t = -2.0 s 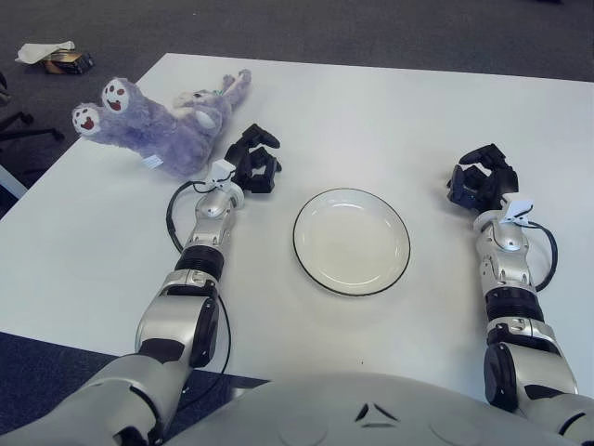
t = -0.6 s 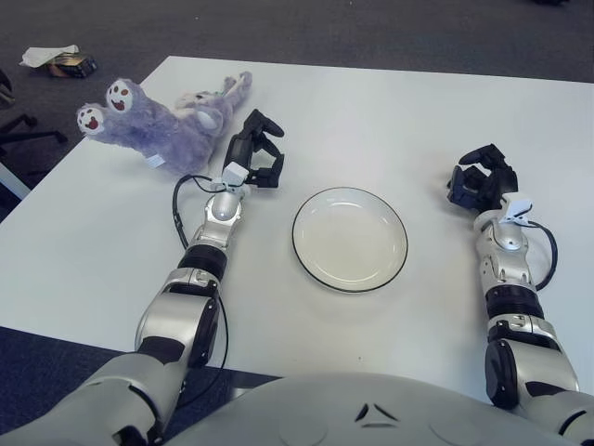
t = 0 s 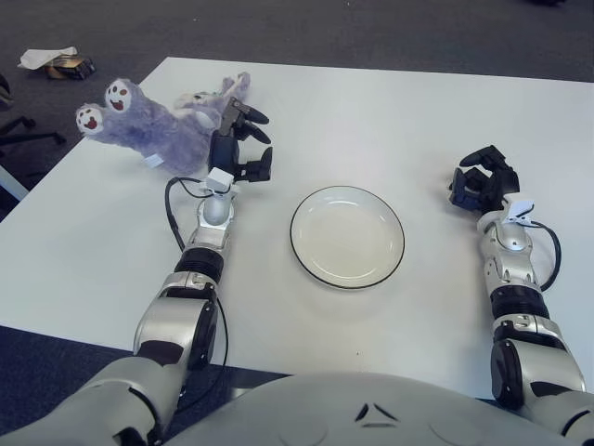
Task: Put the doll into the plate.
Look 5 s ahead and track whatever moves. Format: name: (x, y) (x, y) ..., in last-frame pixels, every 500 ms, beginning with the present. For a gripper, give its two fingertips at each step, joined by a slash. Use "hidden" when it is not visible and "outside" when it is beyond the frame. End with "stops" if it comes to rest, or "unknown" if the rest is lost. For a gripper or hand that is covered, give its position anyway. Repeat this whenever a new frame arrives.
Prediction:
purple plush rabbit doll: (168, 126) (151, 128) (152, 128) (145, 124) stops
left gripper: (270, 147)/(268, 122) (263, 153)/(254, 122) (238, 155)/(226, 125) (199, 147)/(186, 124) (178, 122)/(161, 100) (168, 119)/(147, 102) (152, 122)/(125, 105) (131, 132)/(90, 111) (118, 135)/(60, 114) (110, 140)/(56, 133) (127, 129)/(60, 124)
right gripper: (458, 169)/(460, 164) (455, 162)/(457, 157) (448, 151)/(450, 147) (430, 125)/(432, 117) (415, 125)/(419, 114) (406, 116)/(409, 106) (393, 117)/(397, 107) (388, 120)/(391, 111) (382, 122)/(385, 113) stops

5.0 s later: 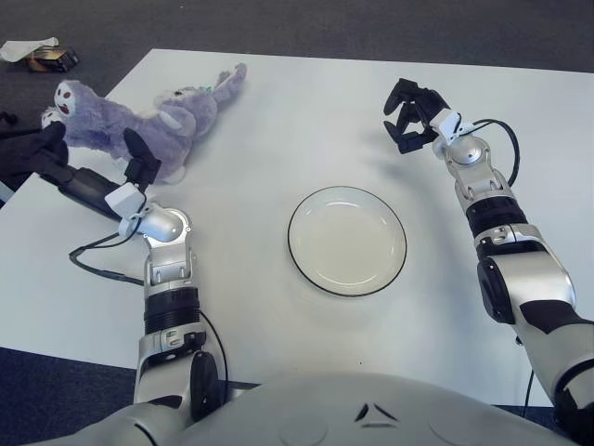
purple plush rabbit doll: (147, 125) (148, 124) (147, 125) (146, 124) (147, 122) (147, 118) (148, 114) (149, 112) (156, 111) (162, 110) (174, 110)
left gripper: (127, 129)/(60, 124) (144, 131)/(72, 125) (148, 123)/(58, 133) (150, 111)/(58, 132) (149, 107)/(58, 127) (144, 107)/(67, 131) (145, 111)/(75, 137) (143, 109)/(77, 139) (141, 111)/(101, 128) (141, 110)/(112, 124) (146, 112)/(127, 120)
right gripper: (384, 122)/(386, 114) (385, 123)/(387, 115) (385, 124)/(387, 115) (387, 123)/(389, 115) (388, 127)/(390, 118) (390, 130)/(391, 123) (392, 133)/(393, 125) (394, 137)/(395, 129) (396, 143)/(398, 136) (397, 146)/(399, 139) (400, 148)/(401, 141)

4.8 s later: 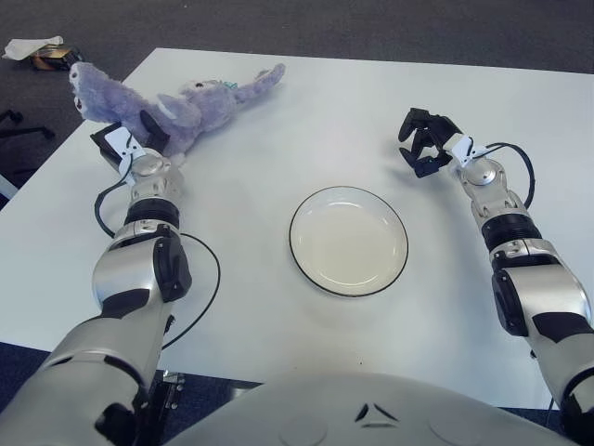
purple plush rabbit doll: (168, 110) (184, 110) (204, 109) (229, 108) (248, 107) (263, 105) (277, 104) (287, 105) (297, 107) (307, 111) (319, 118)
left gripper: (142, 111)/(121, 122) (151, 112)/(136, 118) (165, 111)/(155, 113) (186, 110)/(181, 108) (207, 111)/(205, 107) (227, 112)/(226, 107) (244, 114)/(244, 108) (256, 118)/(256, 112) (268, 121)/(268, 115) (276, 126)/(276, 121) (280, 130)/(281, 125)
right gripper: (400, 148)/(401, 140) (400, 148)/(401, 141) (400, 149)/(401, 141) (400, 148)/(401, 141) (400, 143)/(402, 135) (404, 132)/(405, 123) (400, 119)/(402, 110) (385, 103)/(388, 93) (373, 97)/(375, 86) (363, 103)/(364, 93) (348, 107)/(351, 96)

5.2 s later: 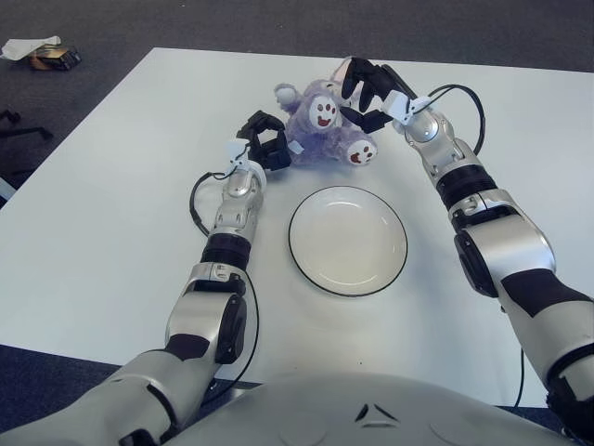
left gripper: (281, 131)/(283, 125) (283, 131)/(284, 126) (283, 131)/(285, 127) (284, 133)/(286, 128) (287, 136)/(288, 130) (296, 139)/(292, 125) (313, 152)/(296, 108) (320, 157)/(288, 79) (326, 155)/(278, 60) (342, 143)/(305, 44) (354, 138)/(336, 49)
right gripper: (341, 108)/(344, 98) (333, 114)/(336, 95) (333, 120)/(329, 89) (334, 123)/(324, 84) (336, 129)/(325, 82) (337, 129)/(321, 82) (340, 128)/(324, 85) (340, 127)/(328, 83) (339, 119)/(335, 77) (338, 122)/(334, 80) (341, 126)/(337, 88)

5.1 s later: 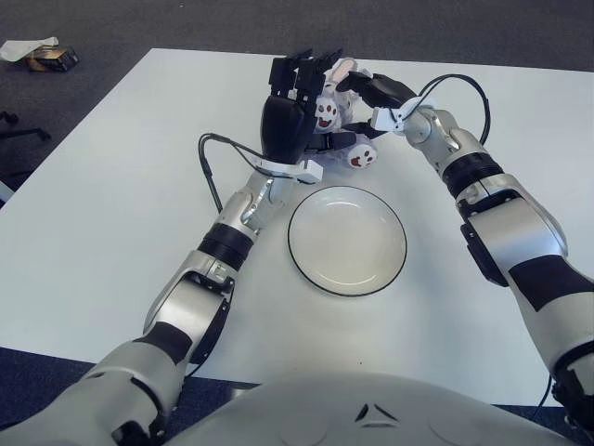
purple plush rabbit doll: (325, 122) (326, 124) (326, 123) (327, 124) (327, 123) (326, 123) (327, 127) (327, 130) (327, 137) (324, 142) (321, 142)
left gripper: (355, 138)/(342, 51) (352, 138)/(343, 61) (350, 136)/(346, 62) (345, 138)/(343, 70) (342, 137)/(341, 94) (335, 136)/(338, 95) (332, 141)/(337, 99) (329, 147)/(336, 104) (320, 151)/(330, 111) (308, 150)/(323, 120) (299, 147)/(318, 132)
right gripper: (342, 127)/(338, 89) (347, 130)/(339, 92) (355, 132)/(343, 92) (357, 133)/(348, 93) (356, 133)/(351, 99) (357, 132)/(353, 94) (365, 119)/(363, 82) (373, 106)/(374, 70) (377, 101)/(379, 65) (380, 106)/(378, 70) (383, 122)/(373, 83)

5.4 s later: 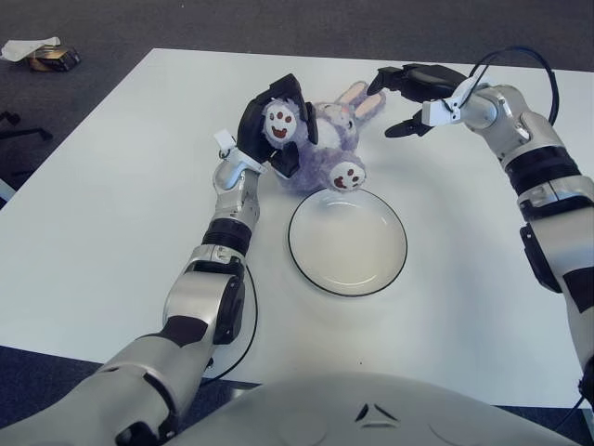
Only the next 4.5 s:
purple plush rabbit doll: (318, 141) (319, 143) (321, 145) (323, 147) (325, 148) (326, 147) stops
left gripper: (292, 144)/(314, 142) (292, 144)/(316, 144) (291, 145)/(320, 145) (290, 149)/(323, 149) (289, 151)/(325, 152) (293, 148)/(328, 151) (297, 147)/(329, 149) (300, 147)/(329, 147) (301, 149)/(328, 147) (308, 145)/(332, 144)
right gripper: (385, 134)/(368, 93) (388, 145)/(352, 93) (383, 153)/(339, 97) (374, 149)/(332, 91) (363, 149)/(324, 91) (353, 153)/(316, 95) (350, 155)/(317, 103) (347, 155)/(321, 109) (348, 156)/(321, 112) (350, 156)/(326, 114)

